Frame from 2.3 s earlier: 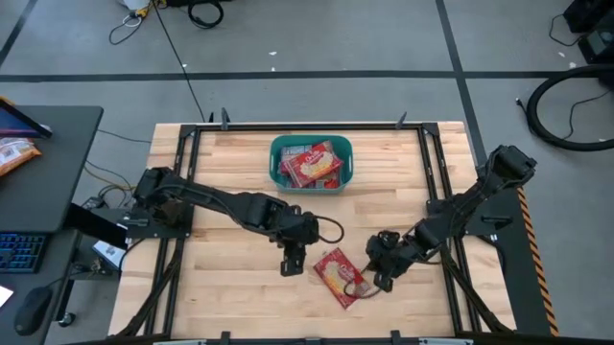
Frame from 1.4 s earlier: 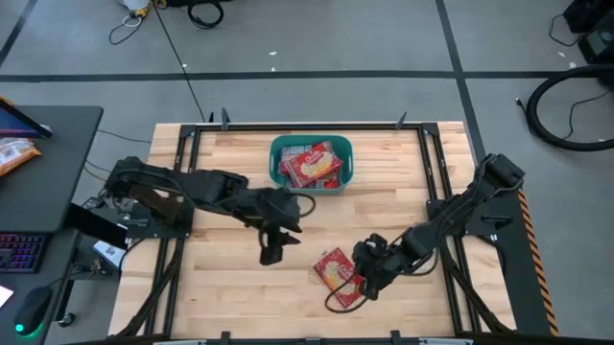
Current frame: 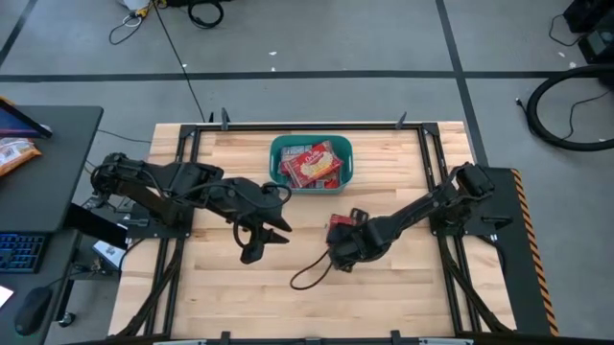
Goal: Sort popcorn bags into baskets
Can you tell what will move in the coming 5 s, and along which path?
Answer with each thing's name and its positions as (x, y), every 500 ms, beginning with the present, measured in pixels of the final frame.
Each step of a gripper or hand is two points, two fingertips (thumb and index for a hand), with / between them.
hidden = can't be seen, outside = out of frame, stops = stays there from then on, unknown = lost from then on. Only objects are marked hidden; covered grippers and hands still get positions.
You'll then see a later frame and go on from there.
red popcorn bag: (349, 237) (356, 237) (356, 237) (356, 236) (342, 218) (336, 182) (335, 144) (322, 146) (310, 159) (313, 160) (318, 158)
robot's left gripper: (290, 231)/(289, 242) (290, 231)/(289, 242) (290, 232)/(288, 243) (289, 232)/(288, 243) (281, 227)/(278, 238) (274, 205)/(272, 216) (278, 176)/(279, 187) (279, 159)/(280, 171) (277, 151)/(279, 162) (276, 147)/(279, 158) (275, 145)/(279, 155)
robot's right gripper: (342, 239)/(343, 236) (325, 243)/(329, 230) (327, 250)/(331, 236) (329, 249)/(329, 249) (329, 227)/(329, 227) (333, 189)/(333, 189) (340, 135)/(340, 134) (327, 141)/(327, 140) (307, 161)/(307, 160) (307, 161)/(308, 159) (309, 166)/(311, 157)

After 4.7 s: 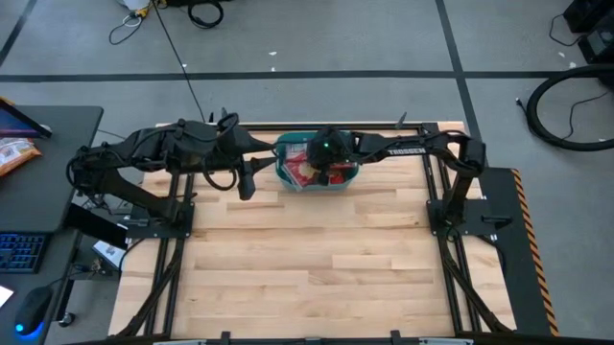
red popcorn bag: (316, 159) (319, 157) (323, 156) (326, 156) (326, 154) (326, 149) (329, 142) (331, 136) stops
teal plastic basket: (317, 161) (318, 161) (318, 161) (318, 160) (318, 160) (318, 158) (320, 152) (321, 146) stops
robot's right gripper: (308, 161)/(310, 156) (312, 168)/(314, 158) (313, 178)/(313, 168) (311, 198)/(308, 189) (309, 185)/(307, 176) (314, 164)/(313, 155) (309, 158)/(309, 149) (312, 176)/(311, 167) (315, 175)/(314, 166) (313, 165)/(313, 156) (308, 167)/(308, 158)

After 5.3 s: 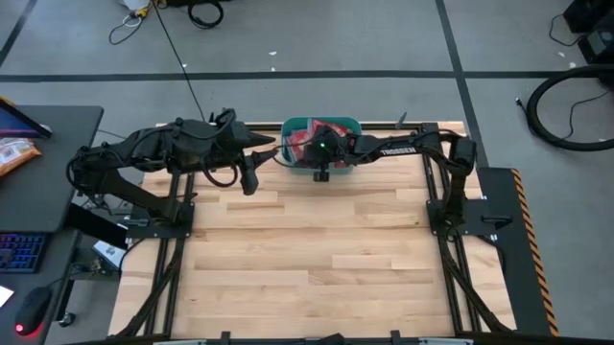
robot's left gripper: (275, 139)/(279, 150) (275, 143)/(278, 153) (257, 148)/(261, 158) (242, 151)/(245, 157) (213, 147)/(214, 151) (210, 152)/(210, 155) (225, 161)/(224, 163) (228, 165)/(228, 166) (228, 165)/(228, 165) (220, 159)/(222, 158) (222, 157)/(227, 162)
robot's right gripper: (306, 160)/(306, 151) (306, 160)/(307, 151) (312, 142)/(315, 135) (316, 134)/(317, 131) (325, 145)/(326, 144) (350, 149)/(351, 149) (365, 163)/(365, 163) (369, 171)/(369, 171) (372, 177)/(372, 177) stops

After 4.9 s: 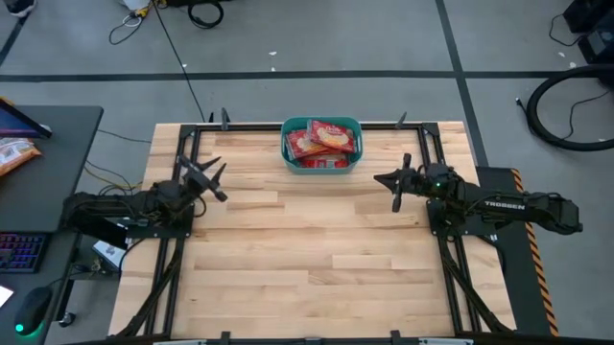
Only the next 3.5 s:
human hand: outside outside outside (13, 325)/(33, 297) (12, 313)/(28, 287) (3, 314)/(13, 292) stops

